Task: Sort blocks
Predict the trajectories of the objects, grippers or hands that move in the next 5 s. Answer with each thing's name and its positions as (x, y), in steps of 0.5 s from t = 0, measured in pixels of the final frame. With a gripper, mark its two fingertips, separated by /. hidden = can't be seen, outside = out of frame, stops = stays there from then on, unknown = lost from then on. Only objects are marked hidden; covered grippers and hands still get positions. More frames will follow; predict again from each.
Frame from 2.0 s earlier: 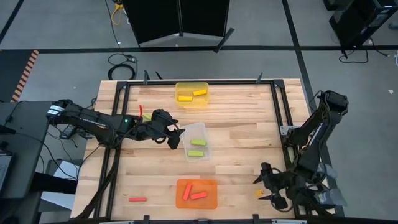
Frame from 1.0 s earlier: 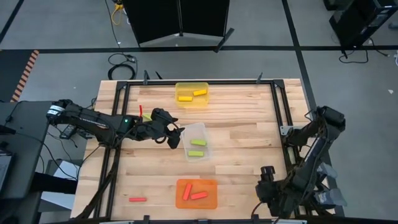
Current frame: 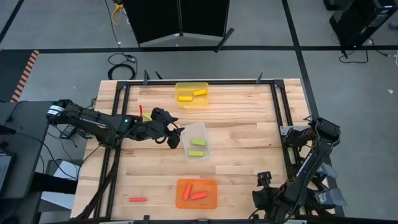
yellow block: hidden hidden hidden hidden hidden hidden (238, 168) (223, 142) (209, 116) (197, 96) (197, 98)
robot's left gripper: (178, 119)/(185, 128) (178, 119)/(185, 128) (178, 119)/(185, 128) (178, 119)/(185, 128) (178, 119)/(185, 128) (178, 119)/(184, 128) (176, 121)/(182, 130) (172, 127)/(178, 136) (164, 120)/(171, 127) (161, 110)/(168, 117) (158, 124)/(163, 133)
robot's right gripper: (262, 201)/(259, 186) (262, 200)/(259, 186) (262, 200)/(258, 187) (261, 199)/(258, 188) (260, 197)/(258, 190) (259, 195)/(258, 190) (234, 166)/(235, 160) (201, 116)/(202, 110) (196, 88)/(198, 84) (194, 90)/(197, 85) (198, 93)/(199, 85)

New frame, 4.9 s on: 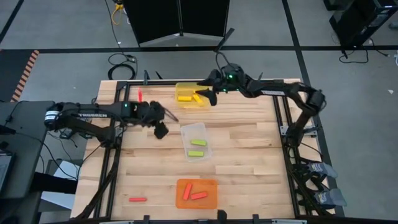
red block: (137, 200) (137, 200) hidden hidden hidden (137, 200) hidden hidden (187, 186) (191, 190) (197, 194)
robot's left gripper: (159, 117)/(166, 125) (151, 158)/(154, 167) (146, 183)/(148, 193) (145, 185)/(147, 196) (138, 195)/(141, 205) (138, 195)/(140, 206) (139, 195)/(140, 205) (141, 195)/(141, 198) (179, 179)/(180, 182) (195, 186)/(195, 190) (195, 179)/(194, 193)
robot's right gripper: (196, 92)/(197, 84) (208, 107)/(208, 98) (205, 125)/(205, 114) (192, 133)/(193, 123) (183, 138)/(183, 128) (183, 138)/(183, 128) (183, 138)/(183, 128) (185, 138)/(184, 128) (201, 132)/(199, 121) (207, 133)/(205, 121) (196, 125)/(197, 115)

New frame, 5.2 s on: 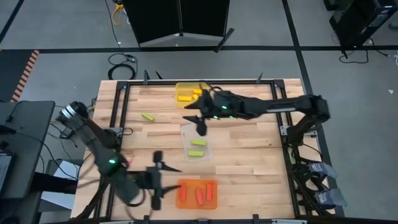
robot's left gripper: (183, 171)/(183, 185) (150, 124)/(156, 133) (153, 113)/(157, 121) (142, 108)/(146, 114) (140, 112)/(140, 112) (138, 116)/(138, 116) (149, 114)/(150, 116) (151, 115)/(151, 123) (150, 118)/(150, 120) (171, 108)/(171, 110) (199, 128)/(199, 131)
robot's right gripper: (184, 118)/(186, 109) (170, 111)/(173, 102) (173, 110)/(175, 101) (183, 113)/(185, 103) (203, 120)/(205, 109) (208, 122)/(210, 111) (208, 120)/(210, 109) (208, 120)/(210, 110) (209, 123)/(210, 112) (215, 122)/(217, 111) (234, 118)/(235, 106)

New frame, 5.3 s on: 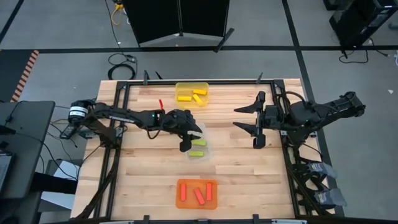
green block: (195, 139) (196, 148) stops
robot's left gripper: (200, 131)/(201, 137) (190, 117)/(191, 126) (167, 122)/(167, 122) (159, 124)/(159, 124) (157, 127)/(157, 127) stops
robot's right gripper: (233, 123)/(234, 110) (235, 122)/(236, 111) (239, 128)/(239, 128) (252, 131)/(252, 131) (253, 134)/(253, 134) (250, 136)/(250, 136) stops

